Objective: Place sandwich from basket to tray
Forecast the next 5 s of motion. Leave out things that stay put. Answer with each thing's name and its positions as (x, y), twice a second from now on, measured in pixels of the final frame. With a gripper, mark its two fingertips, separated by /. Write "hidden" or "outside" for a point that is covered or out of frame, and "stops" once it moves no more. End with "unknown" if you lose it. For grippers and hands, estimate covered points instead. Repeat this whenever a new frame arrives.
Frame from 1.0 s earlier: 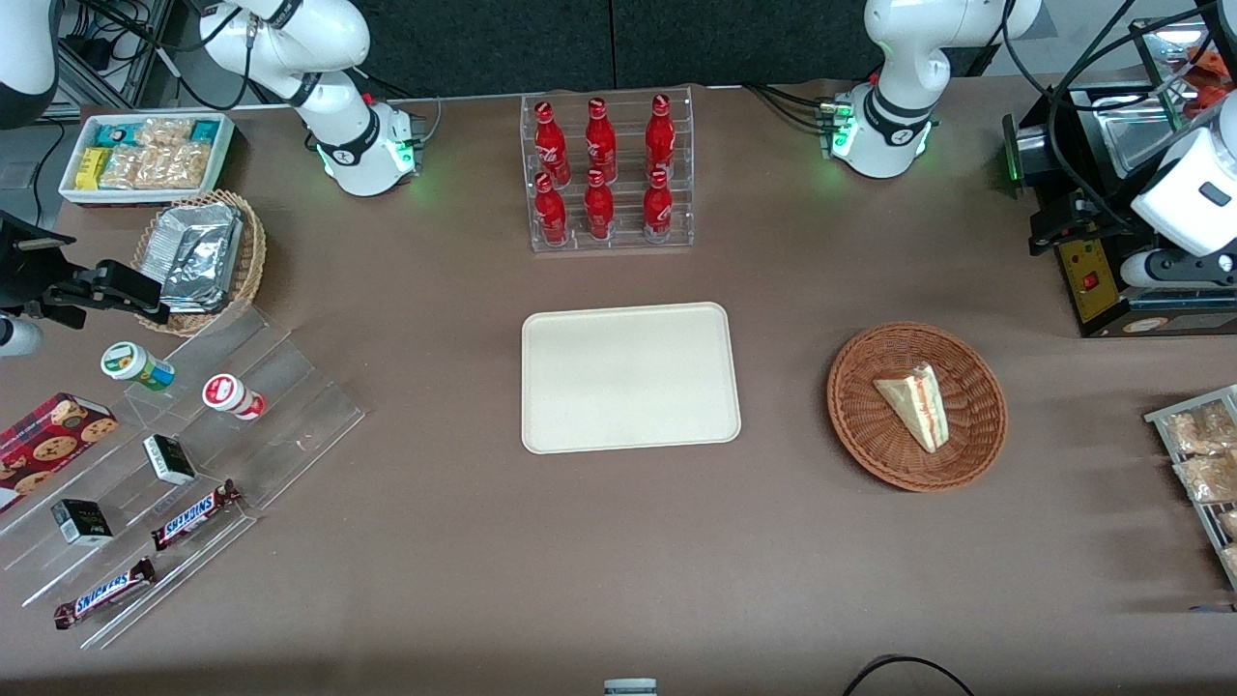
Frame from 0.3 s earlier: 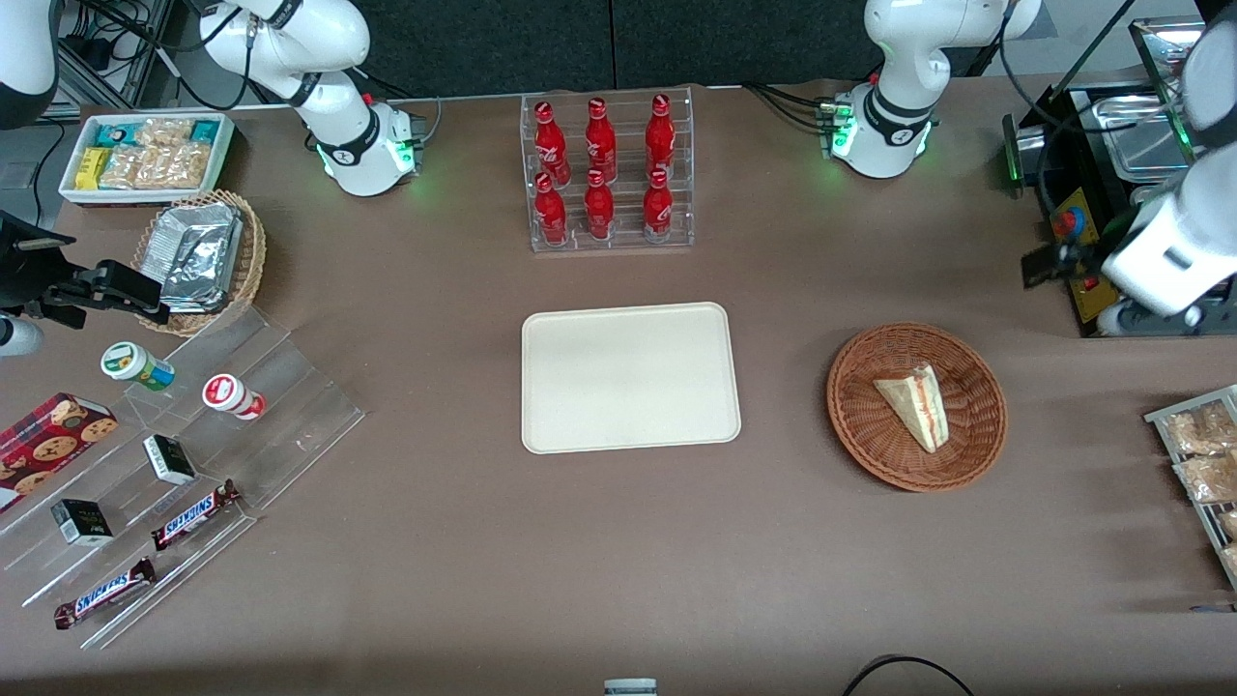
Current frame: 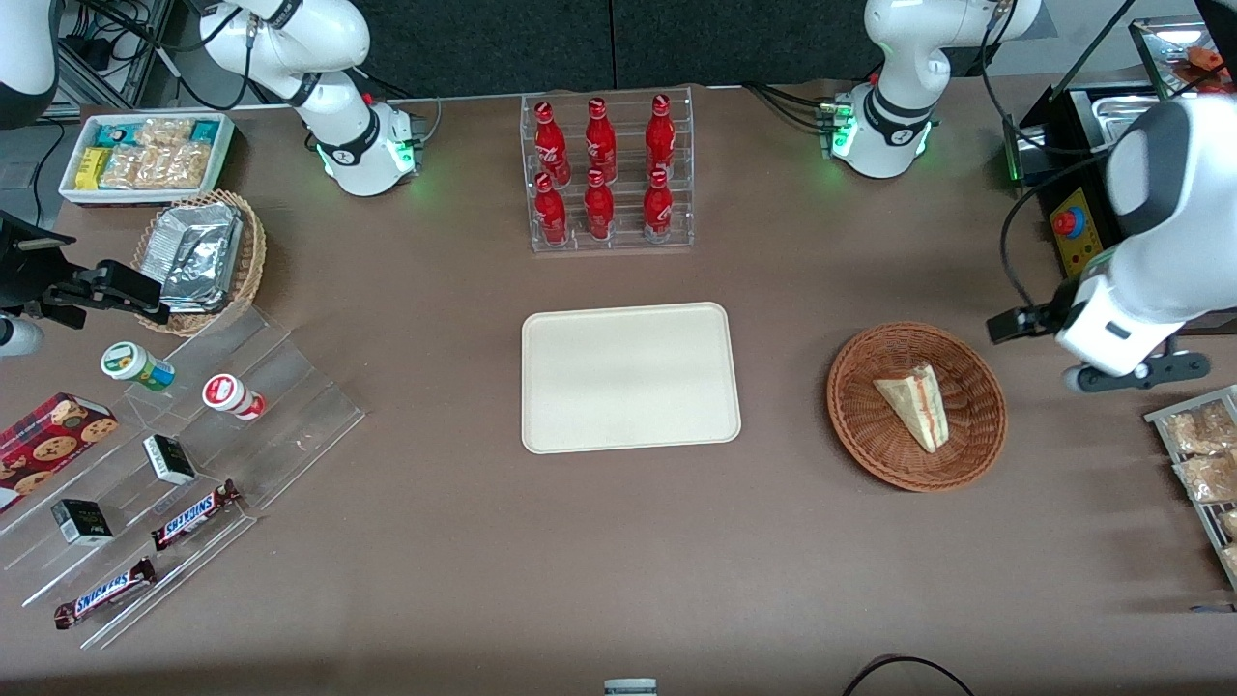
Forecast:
triangular sandwich: (916, 404) (916, 404) (916, 404) (916, 404) (916, 404) (916, 404) (936, 386) (816, 365) (679, 362) (646, 365) (628, 369)
gripper: (999, 335)/(1068, 324) (952, 379)/(1004, 355) (915, 394)/(960, 368) (901, 401)/(946, 376) (901, 399)/(928, 383) (909, 394)/(920, 388) (936, 364)/(944, 360) (809, 333)/(818, 331) (670, 333)/(679, 332) (621, 344)/(629, 344) (620, 351)/(628, 351)

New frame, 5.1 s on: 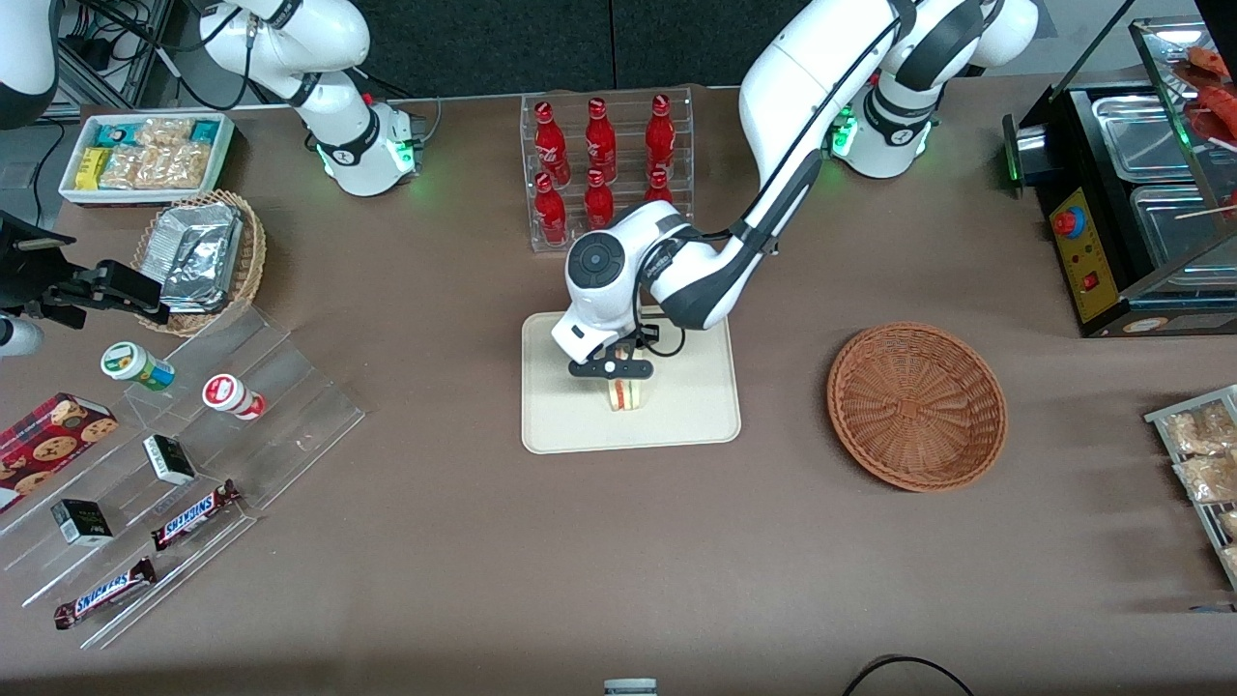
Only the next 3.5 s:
gripper: (619, 350)/(628, 350) (599, 352)/(643, 352) (618, 351)/(676, 345) (711, 353)/(775, 335) (824, 347)/(895, 334) (928, 305)/(1005, 302) (995, 263)/(1077, 263) (1022, 264)/(1104, 261)

